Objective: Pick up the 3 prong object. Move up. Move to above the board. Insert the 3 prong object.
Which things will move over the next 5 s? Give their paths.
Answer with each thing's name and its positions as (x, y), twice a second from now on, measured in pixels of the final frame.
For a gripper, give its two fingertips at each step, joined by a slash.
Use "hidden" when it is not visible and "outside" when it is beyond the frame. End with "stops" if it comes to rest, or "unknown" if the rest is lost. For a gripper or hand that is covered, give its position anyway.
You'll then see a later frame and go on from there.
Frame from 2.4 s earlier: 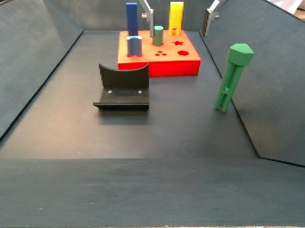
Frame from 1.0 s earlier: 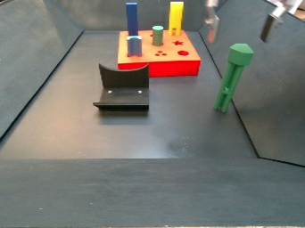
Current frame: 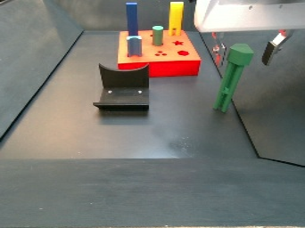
green three-prong object: (234, 76) (236, 75) (238, 74) (241, 69) (240, 42) (228, 23) (212, 12) (189, 4) hidden (170, 3) (172, 10)
gripper: (221, 64)/(262, 63) (233, 65)/(251, 64) (234, 64)/(253, 63) (234, 56)/(253, 56) (239, 30)/(259, 30) outside outside outside outside outside outside

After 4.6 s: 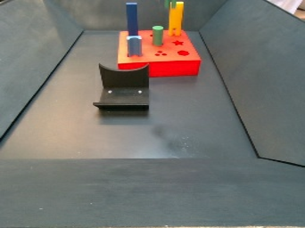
green three-prong object: (170, 3) (172, 11) (172, 18) (169, 22) (166, 24) (163, 25) (165, 26) (161, 24) stops
gripper: outside outside outside (163, 7)/(172, 10) (162, 8)/(168, 11) (159, 8)/(163, 12) (163, 8)/(165, 12) (159, 6)/(161, 10) stops

